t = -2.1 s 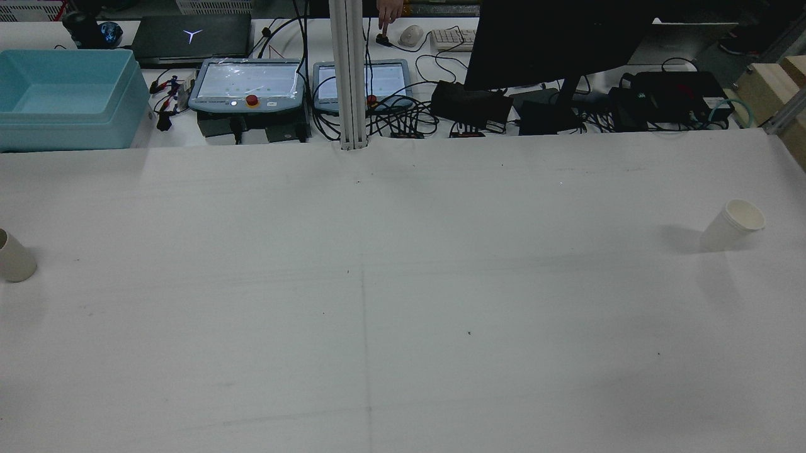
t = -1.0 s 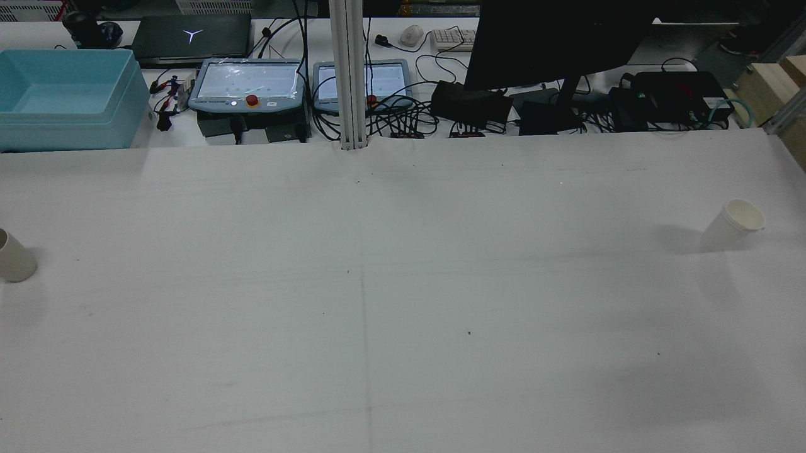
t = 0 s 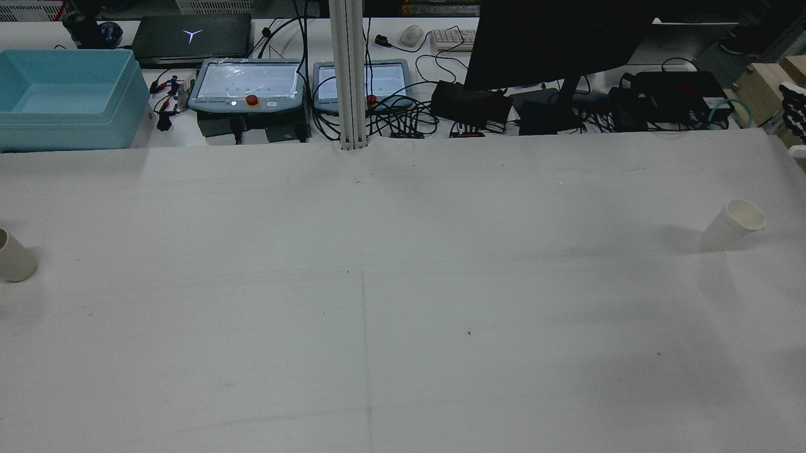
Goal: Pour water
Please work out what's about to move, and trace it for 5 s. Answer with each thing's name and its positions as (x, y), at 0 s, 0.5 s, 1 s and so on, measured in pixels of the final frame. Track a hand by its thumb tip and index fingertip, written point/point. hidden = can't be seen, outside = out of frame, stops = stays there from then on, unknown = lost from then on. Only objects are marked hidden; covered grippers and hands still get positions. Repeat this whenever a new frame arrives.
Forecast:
beige paper cup: (11, 255) (11, 255) (11, 255) (11, 255) (15, 256) (22, 257) (22, 258) (21, 259) (19, 258) (32, 239) (58, 198)
left robot hand: outside outside outside outside outside (24, 291)/(29, 203) (25, 290)/(28, 199) (27, 285)/(29, 198) (32, 273)/(30, 199) (47, 252)/(44, 179) (79, 213)/(76, 133)

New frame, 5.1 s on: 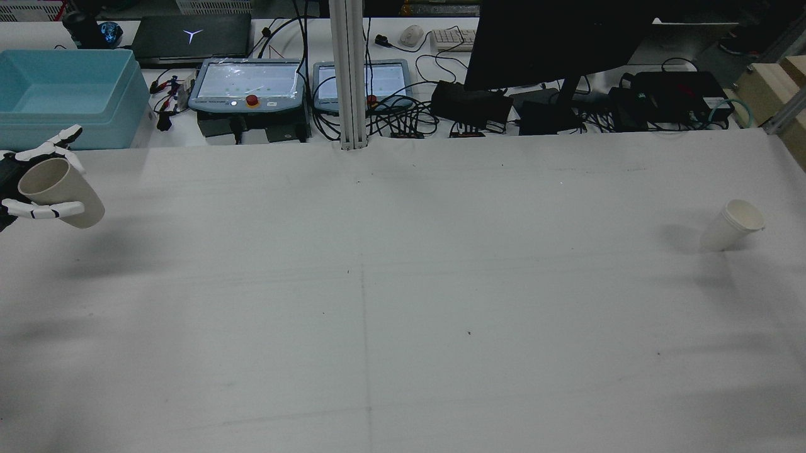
beige paper cup: (62, 193) (64, 179) (65, 166) (55, 159) (48, 156) (49, 157) (92, 134) (214, 173) (326, 213) (385, 240) (427, 254)
white paper cup: (733, 225) (733, 225) (733, 225) (732, 224) (732, 223) (749, 224) (765, 172) (726, 115) (686, 71) (612, 107) (533, 146)
left robot hand: (83, 208)/(81, 127) (85, 194)/(83, 113) (87, 180)/(85, 99) (76, 171)/(72, 91) (68, 167)/(64, 88) (70, 169)/(67, 89) (115, 148)/(106, 65) (236, 193)/(232, 107) (347, 240)/(348, 152) (402, 270)/(404, 183) (442, 285)/(445, 197)
right robot hand: outside outside (751, 247)/(748, 182) (725, 249)/(721, 189) (709, 245)/(704, 196) (728, 235)/(731, 201) (737, 184)/(741, 150) (694, 134)/(701, 90) (652, 96)/(661, 41) (591, 138)/(593, 75) (522, 178)/(518, 114)

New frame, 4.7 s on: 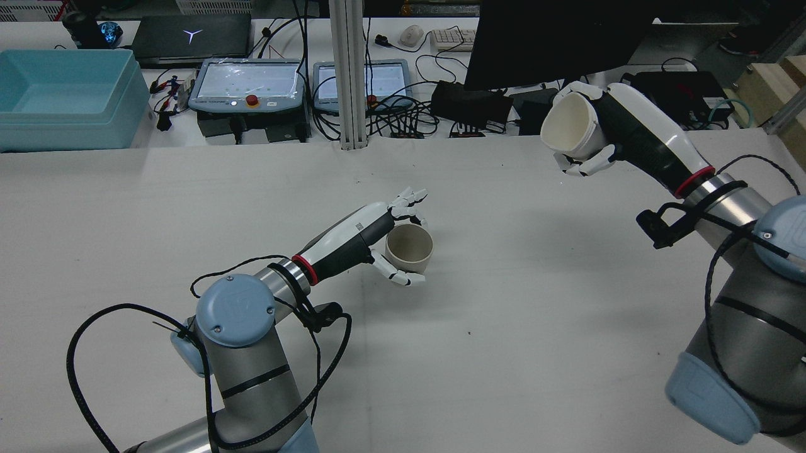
beige paper cup: (409, 249) (438, 258) (436, 256) (405, 216) (294, 172) (213, 184) (135, 204) (85, 230) (66, 239) (63, 241) (60, 243)
white paper cup: (574, 127) (504, 160) (478, 180) (497, 173) (628, 112) (728, 126) (804, 136) hidden hidden hidden hidden
left robot hand: (424, 279)/(427, 191) (453, 289)/(457, 201) (450, 285)/(452, 199) (424, 239)/(417, 162) (317, 190)/(307, 113) (235, 199)/(227, 126) (156, 217)/(148, 146) (108, 246)/(96, 172) (87, 255)/(78, 183) (75, 262)/(70, 184) (63, 269)/(62, 184)
right robot hand: (559, 159)/(557, 94) (495, 193)/(491, 128) (470, 211)/(468, 145) (486, 203)/(487, 134) (606, 143)/(604, 81) (706, 150)/(703, 104) (782, 155)/(778, 122) outside outside outside outside

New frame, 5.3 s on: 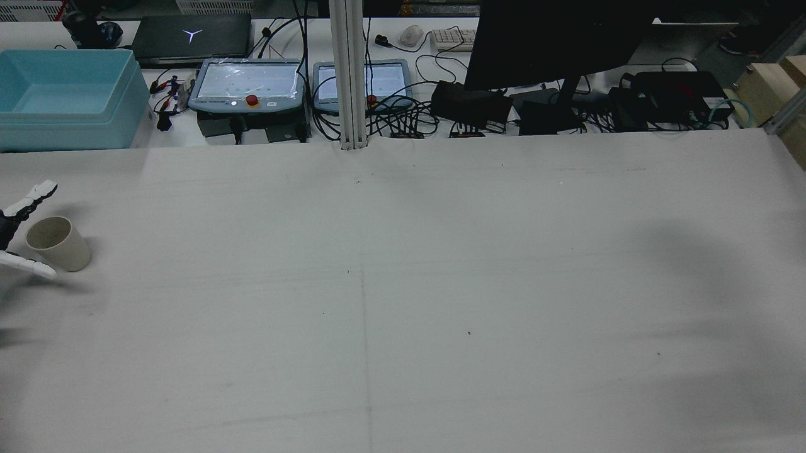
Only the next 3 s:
white paper cup: hidden hidden (787, 154) (743, 177) (746, 198) (756, 219) (748, 232)
left robot hand: (55, 273)/(57, 185) (19, 252)/(16, 160) outside outside outside outside outside
right robot hand: outside outside (766, 171)/(761, 147) (721, 192)/(714, 165) (724, 209)/(722, 170) (754, 217)/(758, 161) (773, 219)/(778, 155)

